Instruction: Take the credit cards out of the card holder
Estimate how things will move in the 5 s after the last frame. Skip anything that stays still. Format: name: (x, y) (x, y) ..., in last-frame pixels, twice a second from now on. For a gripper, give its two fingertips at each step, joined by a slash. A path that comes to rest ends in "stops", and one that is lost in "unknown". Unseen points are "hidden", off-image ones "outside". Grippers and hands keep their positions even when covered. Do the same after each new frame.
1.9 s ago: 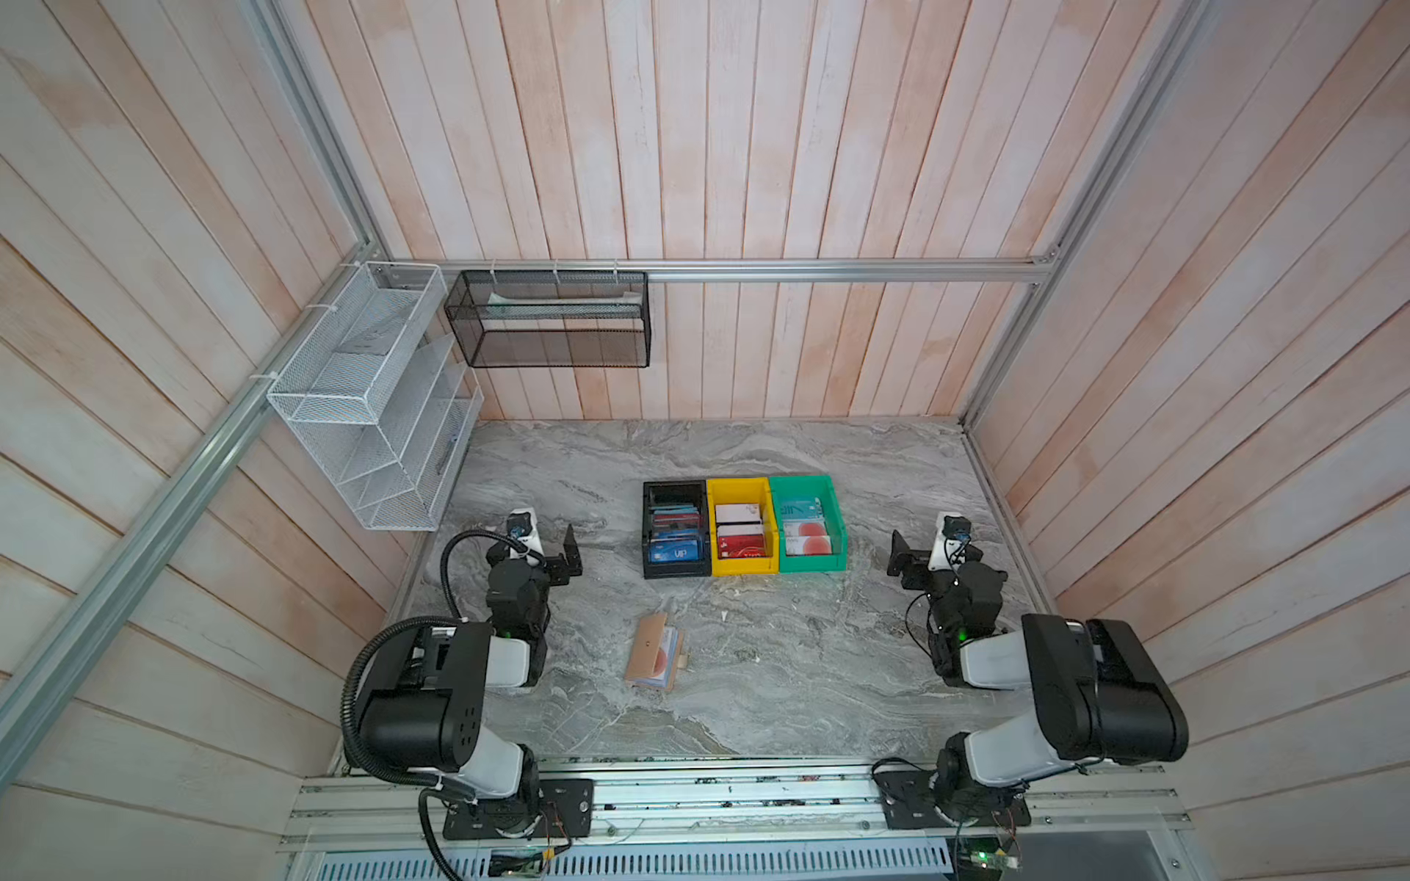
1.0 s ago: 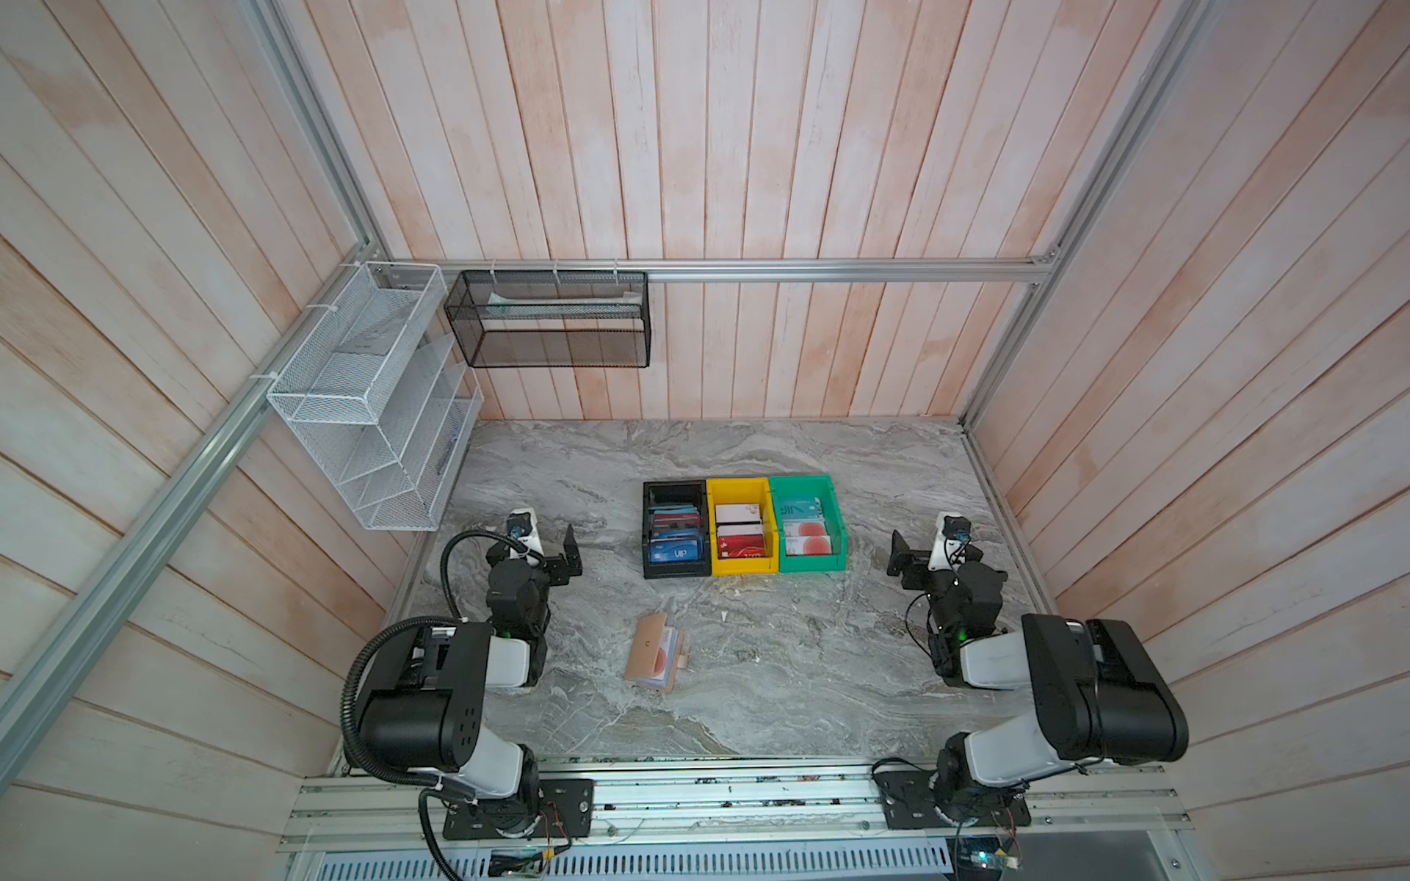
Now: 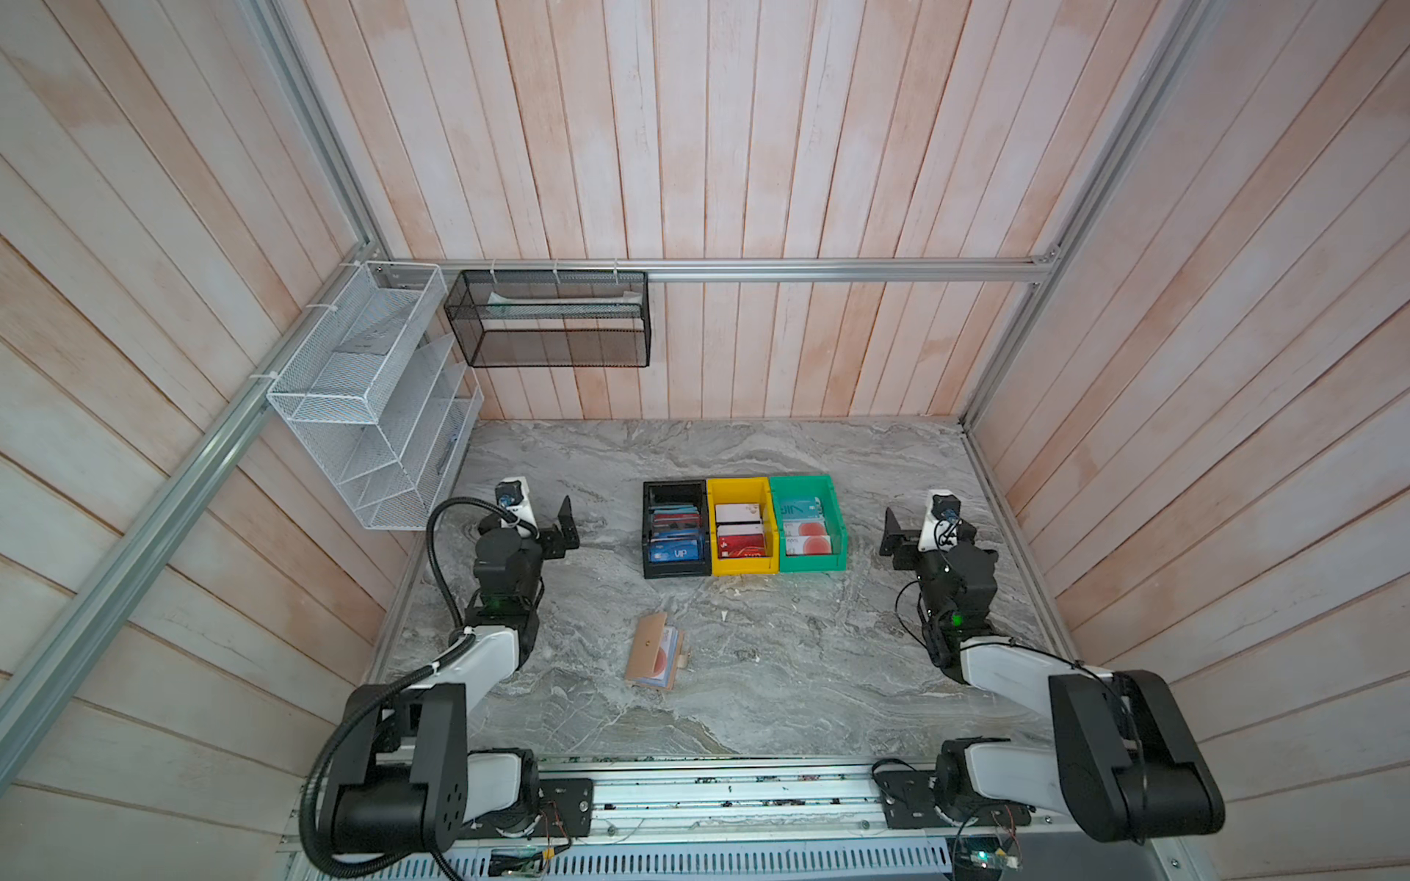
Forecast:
robot's left gripper: (513, 504)/(567, 500) (570, 537)/(618, 534) (599, 608)/(632, 598) (617, 632)/(640, 624) (634, 652)/(650, 647) (622, 649)/(636, 643) (604, 642)/(618, 634) (604, 646)/(617, 638) (606, 640)/(606, 640) (609, 641)/(609, 641) (624, 645)/(624, 645)
robot's right gripper: (890, 510)/(943, 511) (790, 544)/(822, 526) (702, 605)/(716, 591) (686, 621)/(696, 610) (675, 625)/(684, 614) (664, 632)/(673, 621) (635, 641)/(641, 629) (616, 649)/(622, 638) (618, 655)/(625, 644) (629, 656)/(636, 646) (657, 647)/(665, 638)

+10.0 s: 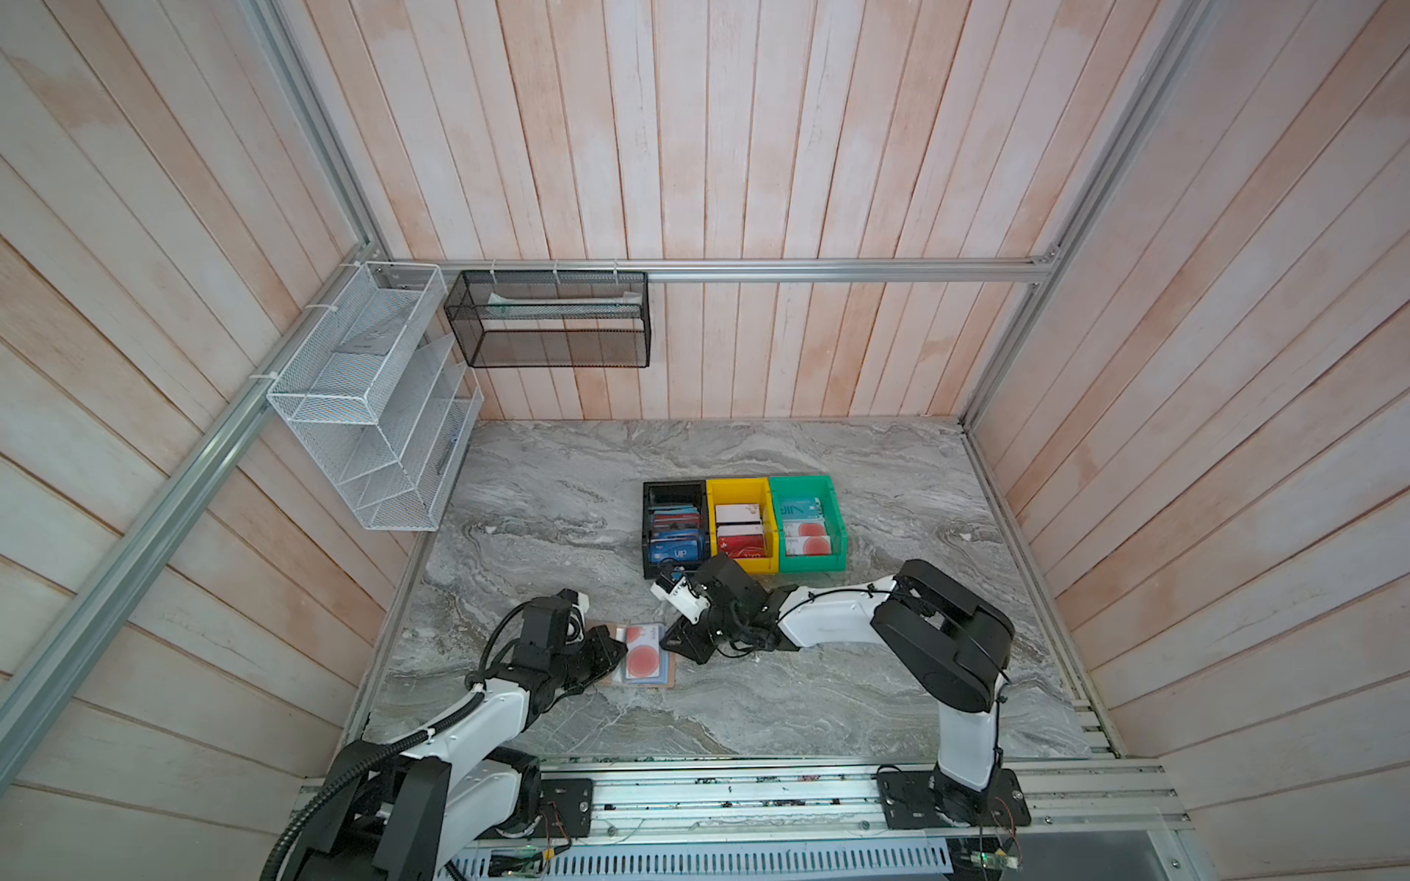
white card with red circles: (641, 652) (641, 652) (641, 652) (656, 652) (670, 645) stops
robot's left gripper: (626, 650)/(627, 650) (623, 652)/(626, 649) (621, 655)/(625, 652) (637, 659)/(640, 656) (652, 656)/(655, 654) (641, 661)/(648, 655) (647, 656)/(653, 650) stops
robot's right gripper: (664, 648)/(670, 640) (664, 648)/(671, 640) (668, 647)/(674, 638) (680, 644)/(687, 635) (692, 635)/(699, 627) stops

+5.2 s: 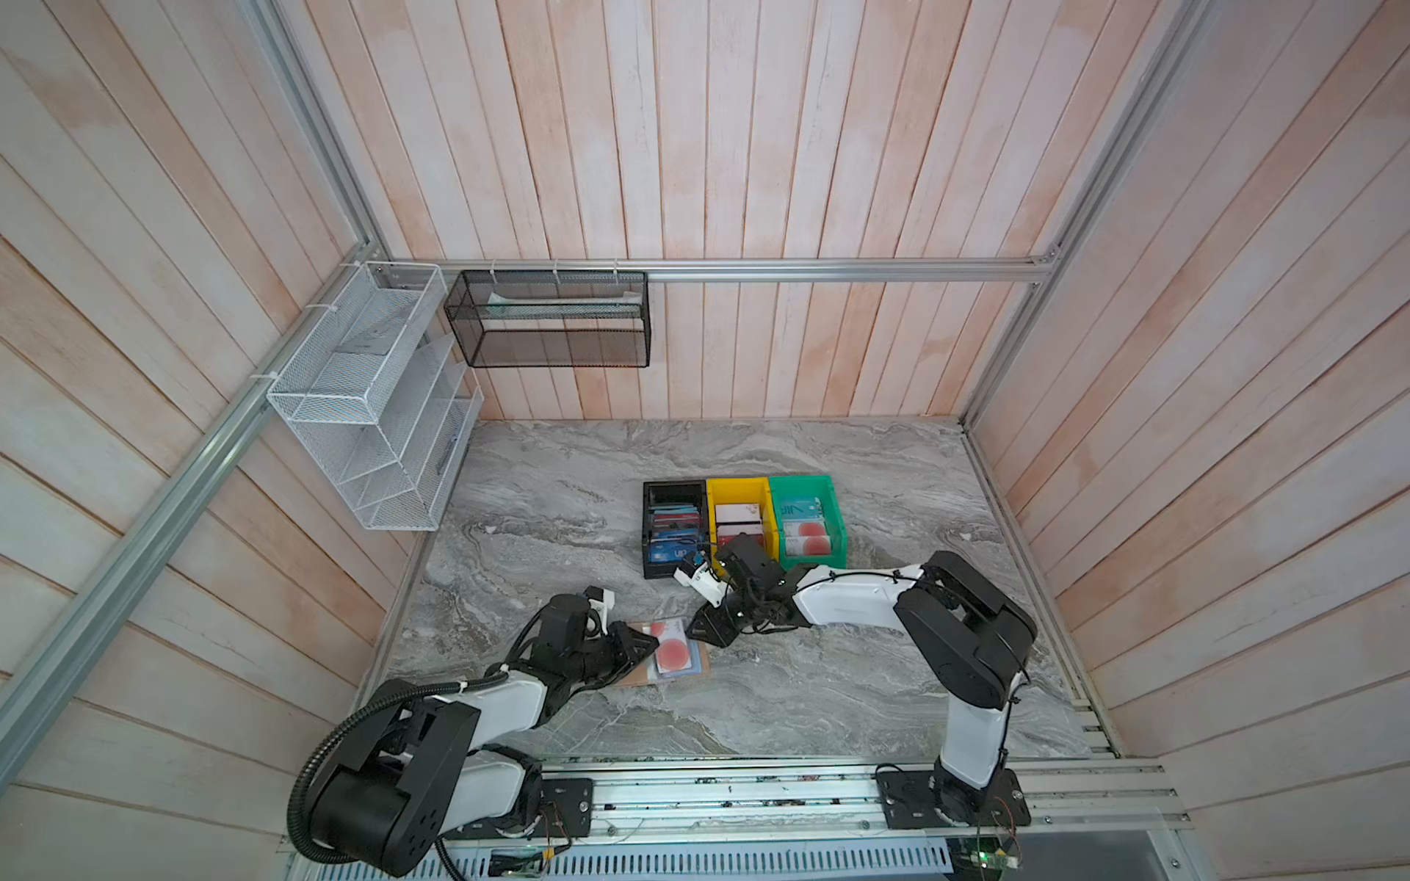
robot's left gripper: (654, 647)/(658, 643) (653, 648)/(657, 645) (654, 647)/(656, 645) (655, 645)/(655, 645) (642, 647)/(642, 647) (631, 647)/(631, 647) (621, 639)/(621, 639) (631, 622)/(631, 622) (650, 617)/(650, 617) stops

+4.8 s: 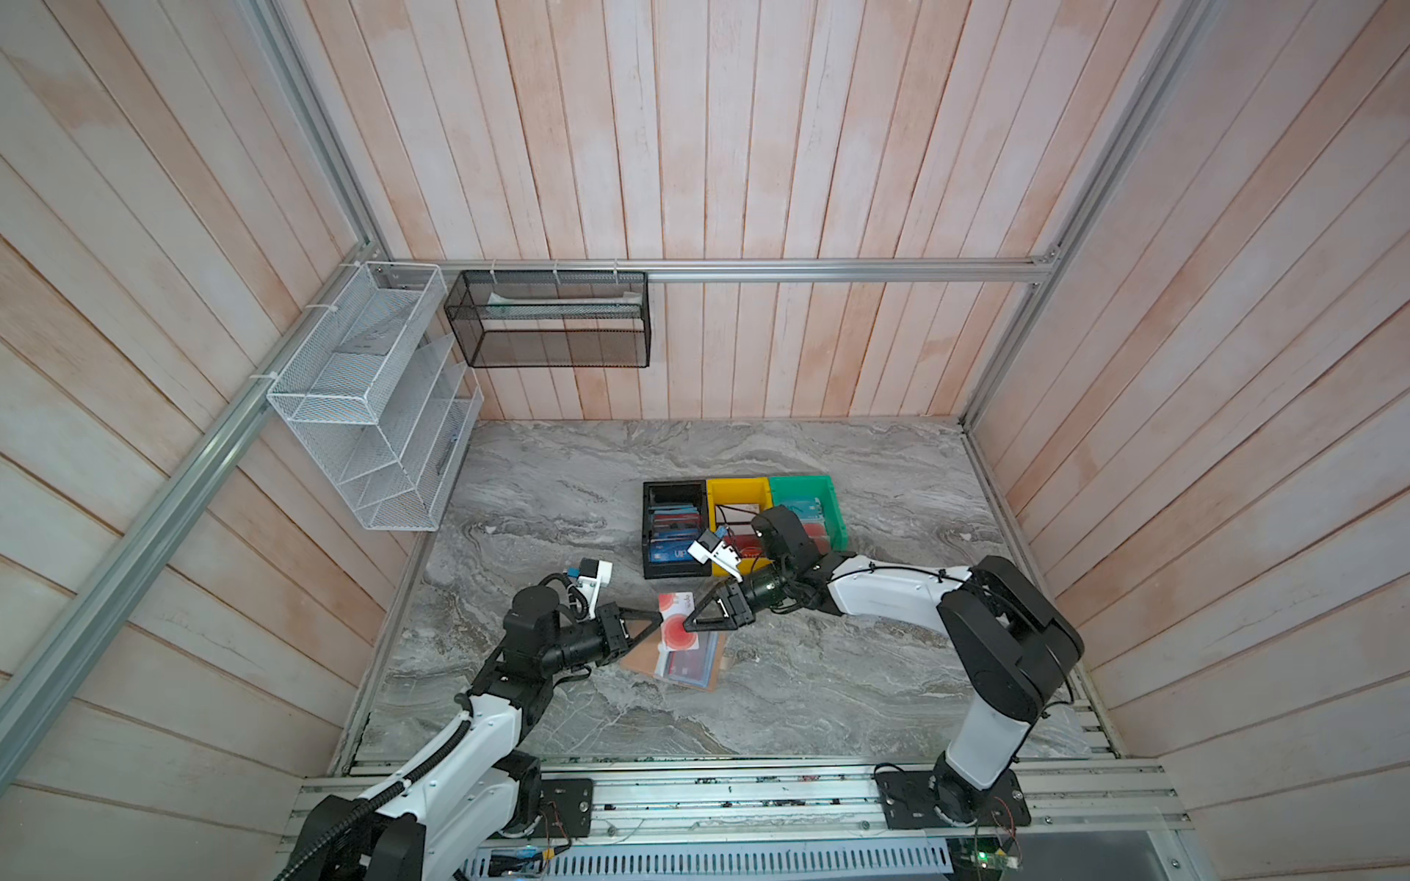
white card with red circles: (676, 621) (678, 620) (694, 603) (758, 536) (810, 503) (808, 516) (806, 529) stops
robot's right gripper: (685, 626)/(687, 621) (686, 620)/(686, 619) (696, 601)/(696, 601) (769, 530)/(769, 529) (826, 505)/(827, 504) (830, 528)/(830, 527) (823, 538)/(823, 537) (817, 543)/(817, 542) (813, 552)/(813, 551) (810, 551)/(811, 549) (811, 544)/(812, 539)

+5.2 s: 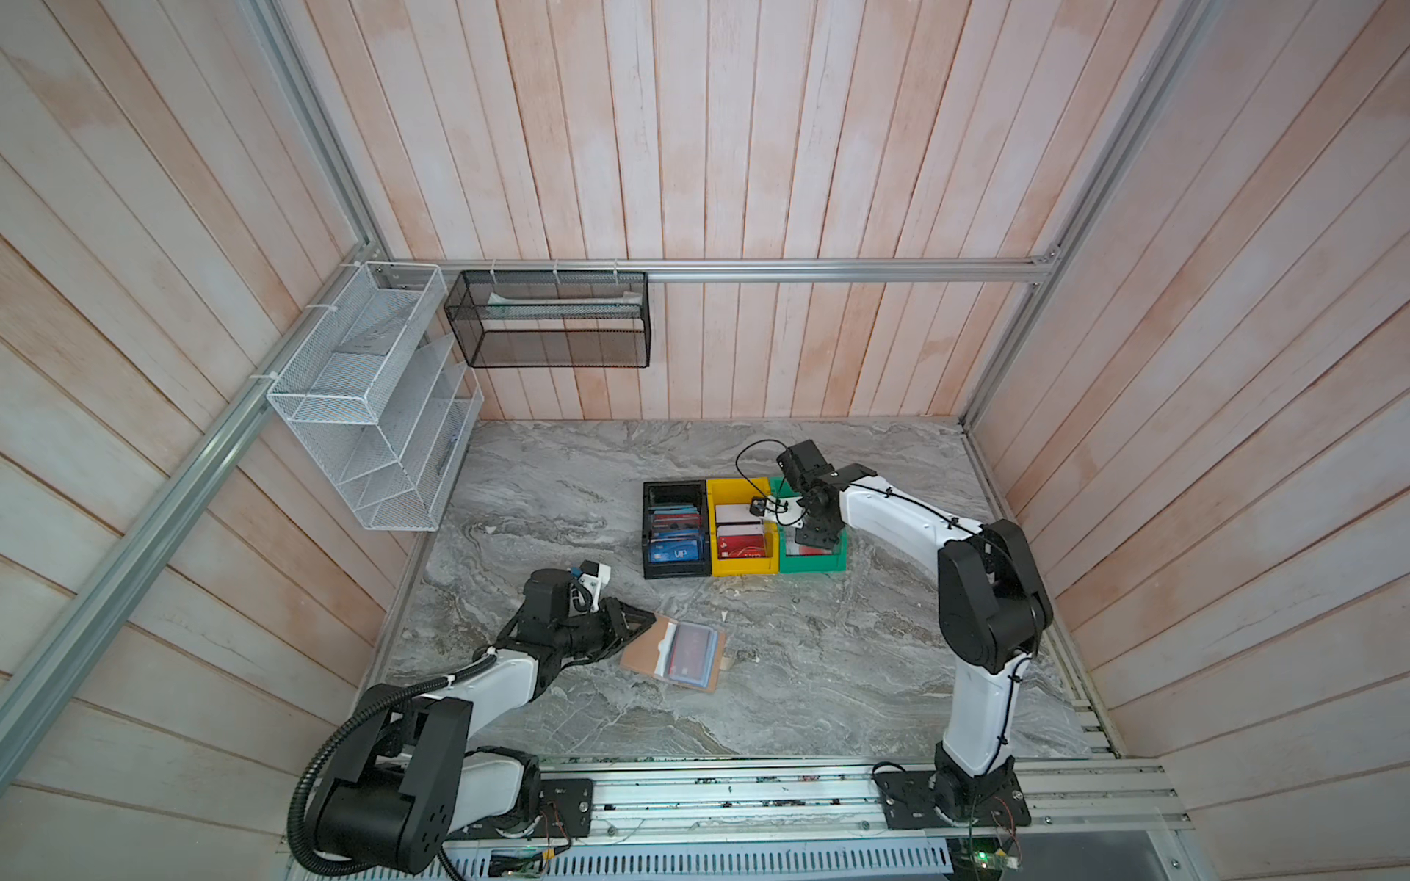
robot's left gripper: (651, 622)/(655, 618) (644, 631)/(644, 631) (639, 643)/(639, 643) (640, 647)/(640, 647) (640, 647)/(640, 647) (640, 647)/(640, 647) (640, 624)/(647, 618) (651, 643)/(658, 637) stops
robot's right gripper: (814, 530)/(816, 520) (751, 544)/(751, 543) (716, 627)/(716, 627) (709, 639)/(709, 639) (704, 645)/(704, 645) (693, 645)/(693, 645) stops

